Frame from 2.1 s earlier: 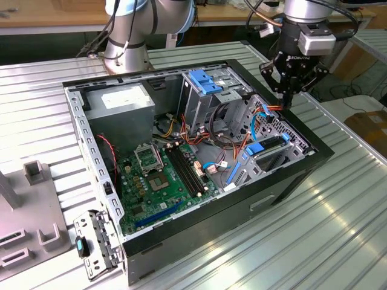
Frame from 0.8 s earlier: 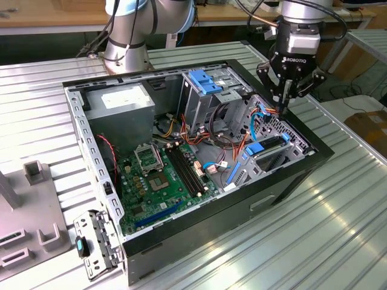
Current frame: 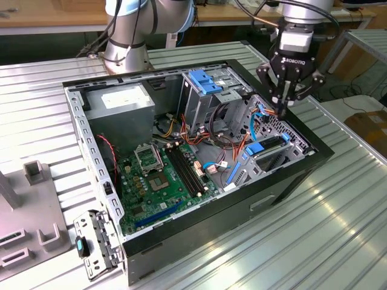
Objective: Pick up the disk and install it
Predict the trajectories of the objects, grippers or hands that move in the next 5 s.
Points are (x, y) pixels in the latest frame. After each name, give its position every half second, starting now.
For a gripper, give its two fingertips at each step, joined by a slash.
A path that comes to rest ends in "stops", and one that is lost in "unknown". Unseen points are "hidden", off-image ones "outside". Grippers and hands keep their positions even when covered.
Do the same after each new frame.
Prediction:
black SATA power connector with orange wires: (281, 117) (279, 118) (276, 118) (274, 118) (273, 118) (273, 121) (274, 124) (276, 126) (277, 128) stops
gripper: (281, 112)/(284, 113) (280, 114)/(283, 115) (279, 115)/(281, 116) (275, 113)/(278, 115) (275, 114)/(277, 115) (277, 116)/(280, 118) (276, 119)/(279, 120) (274, 120)/(277, 121) (276, 122)/(279, 124) (281, 126)/(283, 128) (280, 127)/(283, 128)

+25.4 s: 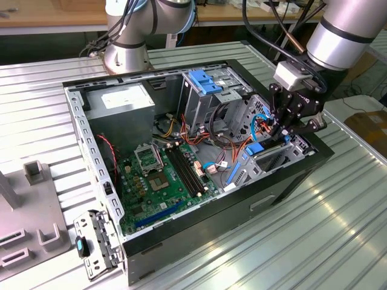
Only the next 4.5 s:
gripper: (276, 135)/(278, 138) (276, 130)/(282, 137) (279, 134)/(279, 134) (279, 134)/(279, 134) (279, 133)/(279, 134) (279, 133)/(279, 134) (281, 130)/(281, 131) (285, 125)/(285, 125) (287, 119)/(287, 119) (287, 119)/(287, 119)

